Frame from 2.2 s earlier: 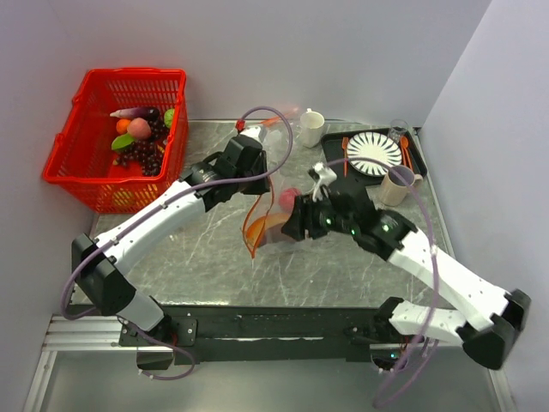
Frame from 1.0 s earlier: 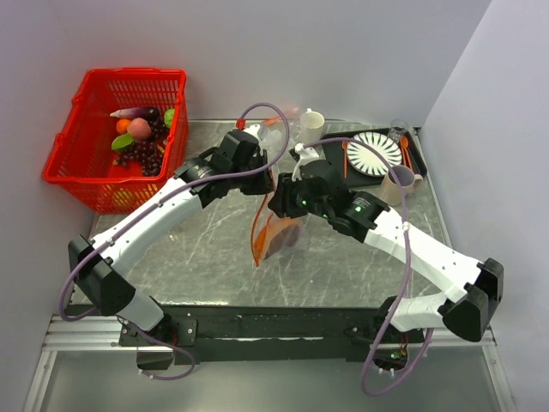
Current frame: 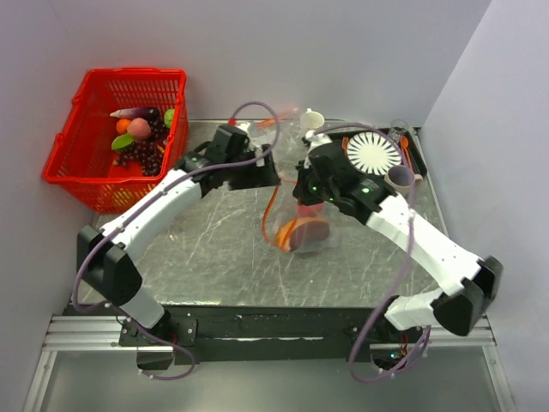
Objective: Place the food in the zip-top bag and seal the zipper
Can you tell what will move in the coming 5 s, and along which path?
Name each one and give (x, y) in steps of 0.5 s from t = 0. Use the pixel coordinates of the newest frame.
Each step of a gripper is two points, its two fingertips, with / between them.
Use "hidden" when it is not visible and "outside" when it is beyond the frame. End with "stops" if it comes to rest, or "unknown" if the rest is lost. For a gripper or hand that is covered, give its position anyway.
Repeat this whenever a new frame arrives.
clear zip-top bag with orange zipper: (300, 218) (298, 219) (297, 222) (298, 223) (297, 224) (296, 225) (296, 226) (295, 226) (287, 223) (280, 217) (282, 213)
red apple: (310, 206) (313, 207) (314, 207) (312, 206) (309, 205) (307, 205) (306, 205) (303, 205) (287, 206) (272, 207) (271, 198)
orange and maroon meat slice: (303, 233) (301, 231) (300, 231) (301, 232) (300, 232) (300, 233) (301, 234) (300, 234) (289, 235) (279, 234) (282, 229)
yellow ginger root: (124, 196) (124, 196) (124, 196) (124, 196) hidden hidden (130, 166) (131, 151) (190, 155) (248, 176) (274, 201)
robot's left gripper: (254, 186)/(280, 182) (168, 169)/(199, 159) (125, 167)/(153, 151) (122, 161)/(148, 144) (140, 183)/(163, 167) (152, 185)/(157, 182) (140, 160)/(140, 159) (120, 125)/(120, 125) (168, 116)/(168, 116) (253, 162)/(253, 162) (279, 193)/(279, 193)
robot's right gripper: (295, 193)/(295, 193) (280, 202)/(280, 202) (278, 205)/(278, 205) (280, 208)/(280, 208) (280, 207)/(280, 207) (281, 207)/(281, 207) (283, 207)/(283, 207) (283, 207)/(283, 207) (283, 198)/(283, 198) (283, 191)/(283, 191) (284, 185)/(284, 185)

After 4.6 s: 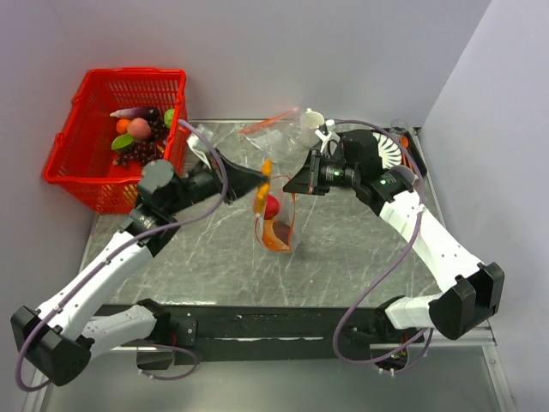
clear zip-top bag with orange zipper: (278, 215) (284, 212) (275, 204) (273, 201) (277, 204) (284, 212) (288, 213) (293, 214) stops
red apple: (268, 207) (272, 195) (264, 192) (266, 190) (268, 192) (269, 199) (271, 198) stops
orange and maroon meat slice: (277, 233) (284, 227) (278, 223) (272, 218) (276, 221) (287, 228) (294, 228) (300, 228) stops
yellow ginger root: (263, 186) (278, 207) (283, 209) (285, 212) (287, 213) (291, 214) (295, 211) (299, 207) stops
robot's left gripper: (266, 176)/(266, 176) (280, 200)/(280, 200) (285, 199)/(285, 199) (274, 180)/(290, 185) (273, 169)/(295, 176) (220, 141)/(252, 140) (117, 123)/(147, 106) (119, 150)/(143, 132) (136, 166)/(157, 150) (150, 170)/(160, 162) (147, 152)/(147, 152)
robot's right gripper: (284, 188)/(284, 188) (283, 183)/(283, 183) (283, 177)/(283, 177) (282, 177)/(282, 177) (286, 180)/(286, 180) (288, 187)/(288, 187) (291, 189)/(291, 189) (293, 192)/(293, 192) stops

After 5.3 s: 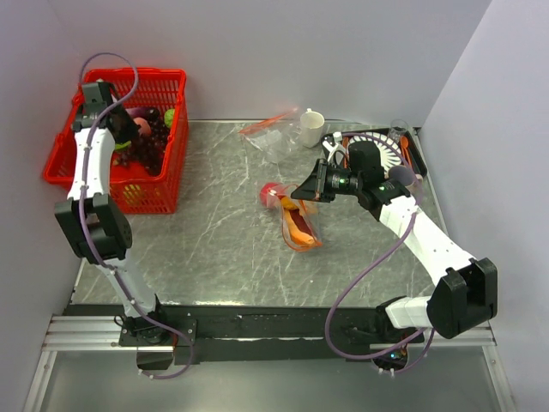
clear zip-top bag with orange zipper: (293, 215) (293, 215) (291, 212) (288, 207) (284, 201) (284, 199) (288, 197) (288, 197) (296, 210) (289, 215) (283, 211)
red apple: (272, 195) (272, 195) (273, 194) (272, 194) (268, 191) (267, 187) (272, 181) (277, 174) (314, 198) (287, 199) (264, 190)
orange and maroon meat slice: (299, 227) (299, 227) (297, 227) (292, 223) (288, 217) (286, 214) (289, 208) (281, 209) (283, 220) stops
yellow ginger root: (298, 206) (298, 206) (298, 206) (295, 207) (290, 204) (292, 200) (295, 189) (296, 191) (307, 218) (300, 211) (290, 200)
bunch of dark red grapes: (148, 154) (135, 122) (173, 113) (246, 144) (279, 182) (280, 201) (285, 205) (277, 209) (269, 201) (274, 215) (279, 222)
chocolate doughnut: (150, 171) (148, 172) (145, 173) (141, 173) stops
robot's left gripper: (138, 134)/(138, 134) (116, 96)/(116, 96) (157, 69)/(157, 69) (258, 107)/(258, 107) (294, 160)/(294, 160) (285, 171)/(285, 171) (288, 183)/(288, 183) (273, 181)/(273, 181) (267, 167)/(267, 167) (282, 186)/(282, 186) (283, 200)/(283, 200)
robot's right gripper: (292, 195)/(292, 195) (292, 195)/(292, 195) (292, 193)/(292, 193) (287, 179)/(287, 179) (284, 171)/(284, 171) (284, 170)/(284, 170) (284, 168)/(284, 168) (285, 174)/(285, 174) (281, 178)/(281, 178) (280, 185)/(280, 185) (278, 186)/(278, 186)

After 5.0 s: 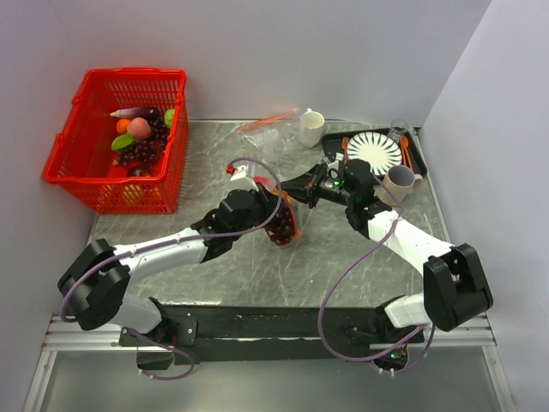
clear zip-top bag with orange zipper: (282, 210) (289, 200) (293, 198) (294, 204) (294, 205) (295, 204) (299, 191) (300, 186) (297, 195) (294, 201) (296, 202)
red apple: (263, 189) (280, 174) (288, 174) (286, 185) (287, 185) (287, 183) (287, 168) (287, 162) (289, 174) (288, 182) (290, 184)
orange and maroon meat slice: (287, 219) (289, 214) (287, 212) (288, 216) (291, 217) (291, 216) (298, 206) (300, 203) (294, 209) (288, 213) (291, 215)
yellow ginger root: (289, 200) (295, 193) (302, 197) (306, 200) (307, 198) (307, 198) (310, 179) (312, 173) (311, 190) (309, 202) (310, 204)
bunch of dark red grapes: (280, 221) (281, 214) (277, 209) (279, 212) (282, 213) (284, 212) (290, 204) (292, 199) (288, 204) (284, 206) (287, 209)
robot's left gripper: (284, 199)/(284, 199) (288, 180)/(288, 180) (291, 176)/(297, 175) (278, 190)/(294, 188) (253, 202)/(253, 202) (262, 217)/(262, 217) (299, 198)/(299, 198) (293, 184)/(293, 184) (284, 183)/(292, 182) (259, 198)/(277, 196) (260, 212)/(269, 211)
robot's right gripper: (278, 186)/(278, 186) (280, 180)/(280, 180) (290, 175)/(290, 175) (292, 175)/(292, 175) (292, 176)/(292, 176) (292, 177)/(292, 177) (293, 178)/(293, 178) (294, 175)/(294, 175) stops

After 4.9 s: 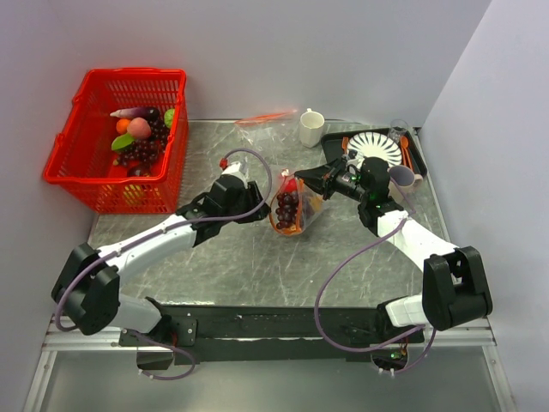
clear zip-top bag with orange zipper: (296, 202) (295, 203) (290, 191) (297, 182) (299, 186) (295, 198) (303, 212) (305, 215) (307, 219) stops
red apple: (290, 184) (290, 185) (278, 180) (287, 173) (290, 176) (288, 186) (308, 195) (305, 195) (303, 196) (300, 197) (296, 197)
orange and maroon meat slice: (291, 215) (290, 215) (283, 203) (290, 193) (291, 200) (285, 212) (294, 226) (296, 229) (298, 232) stops
yellow ginger root: (311, 203) (310, 205) (297, 203) (303, 203) (305, 209) (304, 219) (326, 228) stops
bunch of dark red grapes: (287, 209) (287, 209) (283, 194) (294, 181) (296, 188) (294, 201) (309, 210) (308, 211) stops
robot's left gripper: (258, 212)/(270, 210) (266, 212)/(272, 211) (264, 197)/(264, 197) (268, 162)/(268, 162) (274, 181)/(274, 181) (271, 180)/(271, 180) (246, 188)/(270, 184) (121, 146)/(152, 129) (110, 164)/(137, 147) (121, 166)/(146, 151) (130, 181)/(153, 169)
robot's right gripper: (296, 173)/(296, 173) (296, 174)/(296, 174) (304, 168)/(304, 168) (328, 156)/(328, 156) (310, 170)/(310, 170) (324, 160)/(324, 160) (308, 186)/(308, 186) (299, 181)/(299, 181) (297, 186)/(297, 186) stops

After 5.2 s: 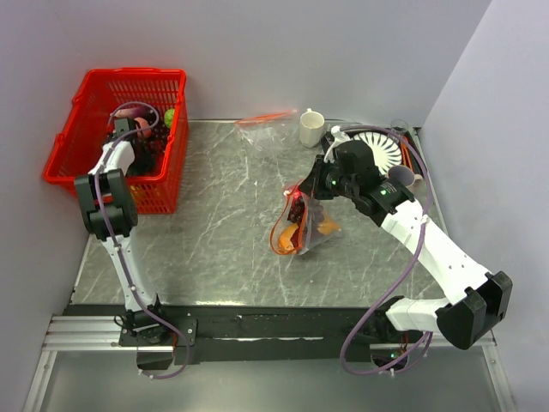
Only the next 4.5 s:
clear zip-top bag with orange zipper: (304, 221) (304, 222) (302, 222) (297, 220) (293, 218) (295, 216) (297, 216) (296, 216) (297, 211) (302, 211)
red apple: (295, 197) (294, 197) (289, 199) (286, 198) (286, 196) (286, 194) (287, 195) (287, 194) (286, 185) (294, 184)
orange and maroon meat slice: (297, 234) (297, 237) (295, 239) (288, 236) (283, 234) (287, 233) (289, 233) (287, 233) (288, 229) (286, 225)
yellow ginger root: (326, 226) (326, 225) (324, 226) (317, 227) (313, 227) (316, 219) (315, 216) (316, 222) (317, 214) (322, 226)
bunch of dark red grapes: (305, 213) (305, 213) (302, 214) (297, 213) (293, 212) (296, 209) (296, 209) (297, 210) (297, 203) (304, 207)
chocolate doughnut: (139, 172) (136, 149) (164, 139) (227, 172) (274, 202) (281, 209) (285, 210) (286, 209) (289, 206) (287, 204)
robot's left gripper: (134, 182)/(149, 173) (117, 158)/(137, 146) (145, 138)/(164, 125) (240, 180)/(256, 176) (269, 198)/(284, 199) (277, 207)/(294, 208) (279, 205)/(299, 206) (272, 204)/(294, 204) (278, 201)/(301, 201) (274, 198)/(298, 196)
robot's right gripper: (301, 187)/(301, 187) (300, 189)/(300, 189) (298, 190)/(298, 190) (291, 185)/(291, 185) (288, 181)/(288, 181) (289, 183)/(289, 183) (289, 183)/(289, 183) (289, 183)/(289, 183) (291, 182)/(291, 182) (299, 177)/(299, 177)

